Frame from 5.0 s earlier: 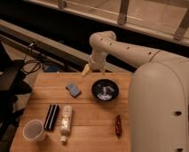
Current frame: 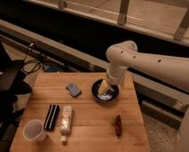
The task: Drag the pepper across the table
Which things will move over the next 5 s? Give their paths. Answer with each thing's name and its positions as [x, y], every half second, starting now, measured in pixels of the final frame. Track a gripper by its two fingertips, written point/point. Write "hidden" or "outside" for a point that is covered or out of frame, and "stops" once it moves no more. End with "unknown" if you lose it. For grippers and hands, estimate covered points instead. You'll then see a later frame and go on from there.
robot's right gripper: [101, 94]/[120, 88] [104, 95]/[123, 89] [104, 100]/[123, 94] [107, 117]/[126, 113] [108, 120]/[128, 115] [108, 125]/[128, 120] [107, 130]/[128, 123] [106, 129]/[126, 122] [107, 127]/[126, 123] [108, 129]/[127, 126] [111, 128]/[124, 126]

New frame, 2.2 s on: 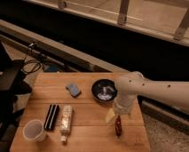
red pepper: [118, 126] [118, 126] [118, 126] [118, 126] [118, 126] [118, 126] [118, 126] [117, 125] [116, 123] [115, 122] [113, 121]
robot's right gripper: [108, 124]/[129, 119] [108, 128]/[128, 122] [107, 131]/[127, 124] [106, 129]/[126, 122] [107, 127]/[127, 124] [109, 128]/[126, 126] [112, 128]/[124, 126] [114, 127]/[121, 126] [113, 124]/[120, 123] [114, 121]/[116, 121] [111, 119]/[113, 118]

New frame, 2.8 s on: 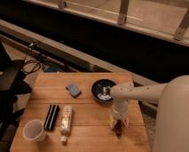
red pepper: [118, 126] [117, 125] [116, 124] [115, 123] [114, 121] [113, 120] [112, 119] [111, 118] [109, 116] [108, 115] [107, 114]
robot's right gripper: [111, 128]/[124, 126] [115, 128]/[122, 127] [113, 125]/[120, 124] [114, 122]/[116, 122] [112, 120]/[114, 119] [108, 117]/[110, 116] [106, 115]/[107, 115] [103, 113]/[105, 113] [104, 114]/[106, 113] [105, 114]/[107, 113] [106, 114]/[108, 113]

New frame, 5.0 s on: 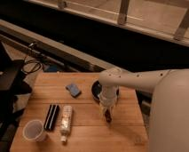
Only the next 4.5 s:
red pepper: [107, 114] [103, 115] [99, 116] [95, 116] [91, 117] [87, 118] [83, 119] [79, 120] [75, 121] [71, 121]
white plastic bottle: [66, 123] [65, 123] [65, 123] [64, 124] [63, 124] [62, 124] [62, 124] [61, 125] [60, 125] [59, 125]
robot's right gripper: [106, 114]/[108, 113] [107, 114]/[109, 113] [108, 114]/[110, 113] [108, 113]/[110, 113] [107, 112]/[109, 112] [94, 111]/[95, 110] [86, 112]/[88, 111] [90, 112]/[92, 111] [86, 113]/[87, 112] [70, 120]/[72, 120]

